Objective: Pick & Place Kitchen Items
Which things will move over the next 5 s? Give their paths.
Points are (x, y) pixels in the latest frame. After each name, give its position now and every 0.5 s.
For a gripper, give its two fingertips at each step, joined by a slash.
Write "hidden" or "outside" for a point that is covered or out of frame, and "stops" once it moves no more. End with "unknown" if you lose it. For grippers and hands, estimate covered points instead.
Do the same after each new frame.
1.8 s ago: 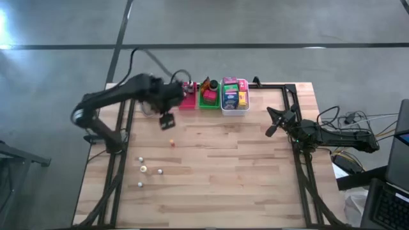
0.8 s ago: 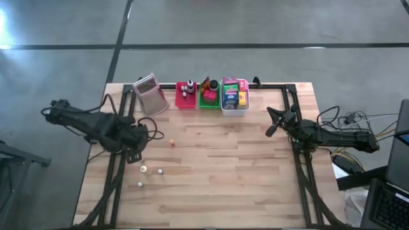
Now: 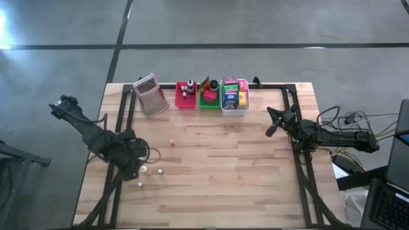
peach bottle with cream cap: (144, 170) hidden hidden hidden hidden hidden hidden hidden hidden hidden (181, 112)
robot's left gripper: (140, 155)/(140, 167) (143, 162)/(141, 174) (145, 165)/(143, 176) (147, 166)/(145, 178) (147, 168)/(145, 177) (146, 170)/(145, 176) (146, 170)/(145, 176) (147, 170)/(145, 177) (147, 161)/(147, 167) (162, 130)/(163, 137) (178, 104)/(180, 110)

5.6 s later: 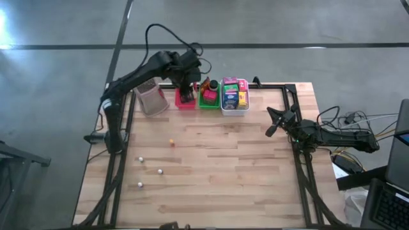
peach bottle with cream cap: (194, 91) hidden hidden hidden hidden hidden hidden hidden hidden (185, 91) (185, 90)
robot's left gripper: (188, 85)/(190, 90) (189, 84)/(190, 88) (188, 86)/(190, 91) (187, 88)/(189, 93) (186, 90)/(187, 95) (184, 86)/(185, 90) (184, 85)/(185, 89) (185, 84)/(186, 89) (184, 83)/(187, 89) (183, 80)/(186, 87) (182, 78)/(185, 84)

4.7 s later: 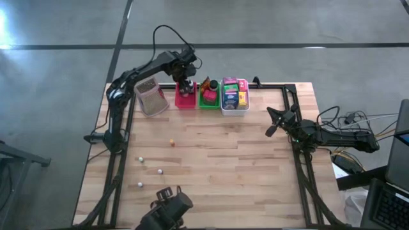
robot's left gripper: (183, 78)/(185, 85) (183, 81)/(186, 87) (182, 98)/(183, 106) (166, 122)/(167, 131) (165, 137)/(165, 146) (169, 140)/(169, 149) (171, 137)/(172, 146) (172, 137)/(173, 145) (173, 137)/(173, 145) stops

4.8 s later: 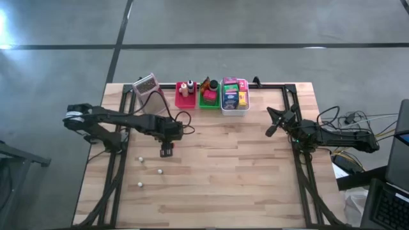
small pink bottle with orange cap: (173, 143) (173, 143) (174, 141) (187, 118) hidden hidden hidden hidden hidden hidden hidden
robot's left gripper: (175, 138)/(175, 145) (175, 139)/(175, 143) (176, 138)/(176, 142) (186, 114)/(187, 118) (187, 95)/(188, 99) (182, 91)/(183, 95) stops

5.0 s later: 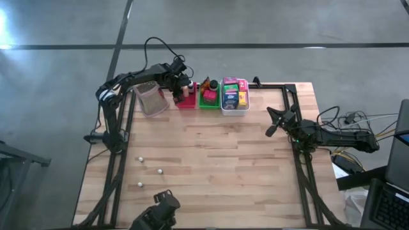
robot's left gripper: (182, 89)/(183, 92) (181, 89)/(183, 93) (181, 88)/(183, 94) (181, 88)/(183, 94) (181, 85)/(183, 91) (177, 82)/(179, 88) (178, 95)/(179, 101) (173, 119)/(173, 127) (153, 138)/(153, 146) (142, 145)/(142, 152) (140, 152)/(139, 158)

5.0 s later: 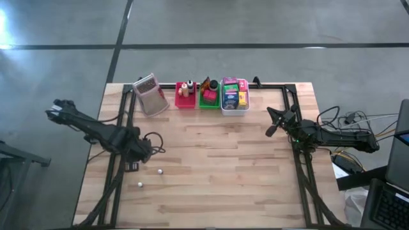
small bottle with white cap: hidden hidden hidden (141, 160) hidden hidden hidden hidden (150, 155) (165, 139) (180, 122)
robot's left gripper: (140, 152)/(139, 158) (137, 153)/(137, 159) (137, 153)/(136, 159) (137, 153)/(136, 160) (141, 158)/(140, 164) (143, 159)/(143, 165) (144, 159)/(144, 164) (144, 160)/(144, 163) (147, 159)/(148, 162) (166, 136)/(166, 139) (183, 114)/(183, 117)

